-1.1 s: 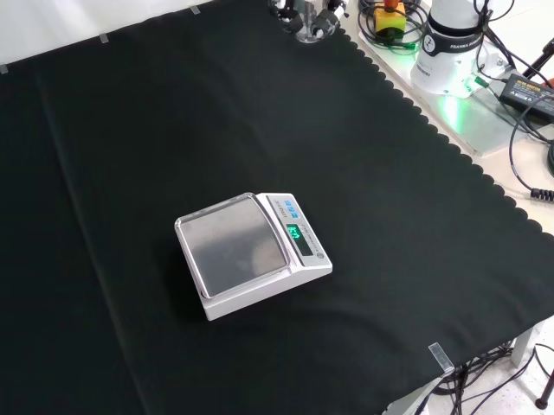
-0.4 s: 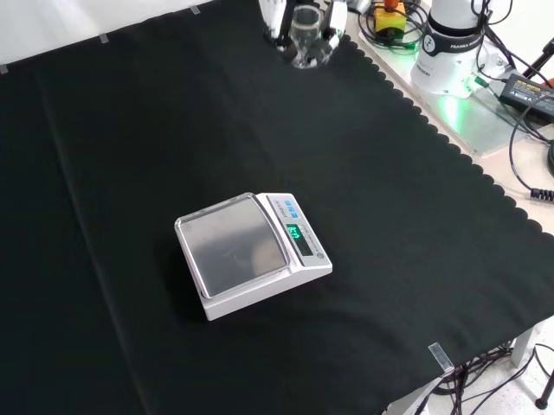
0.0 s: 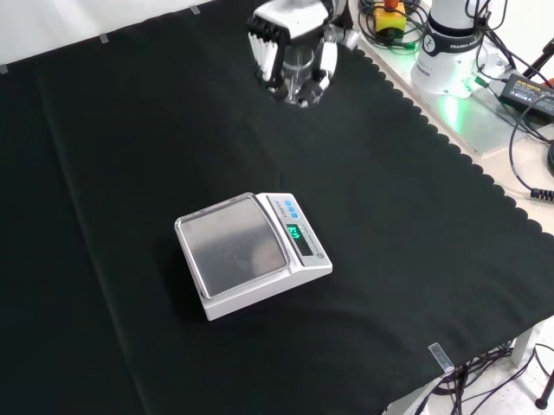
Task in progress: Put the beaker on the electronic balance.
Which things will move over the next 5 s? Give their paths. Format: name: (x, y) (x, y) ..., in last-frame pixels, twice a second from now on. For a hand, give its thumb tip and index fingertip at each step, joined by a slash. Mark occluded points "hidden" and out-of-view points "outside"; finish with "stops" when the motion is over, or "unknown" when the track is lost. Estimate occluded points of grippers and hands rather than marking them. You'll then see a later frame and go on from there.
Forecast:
clear glass beaker: (297, 74) (268, 121) (233, 166) (213, 183) (197, 196) (206, 200) (203, 222) (213, 229) (216, 227) (216, 222) (216, 221)
five-fingered robot hand: (305, 99)/(278, 92) (276, 145)/(249, 138) (242, 190)/(213, 182) (217, 208)/(190, 200) (198, 222)/(173, 214) (208, 225)/(184, 218) (205, 248)/(181, 241) (217, 259)/(194, 252) (221, 255)/(197, 249) (226, 245)/(183, 239) (236, 236)/(154, 227)

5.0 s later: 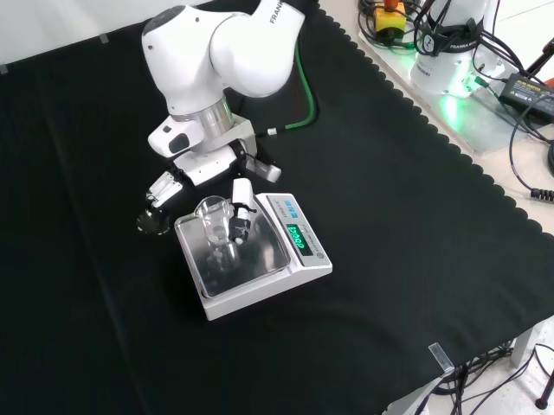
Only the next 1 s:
five-fingered robot hand: (237, 235)/(151, 226) (232, 226)/(147, 223) (206, 144)/(126, 162)

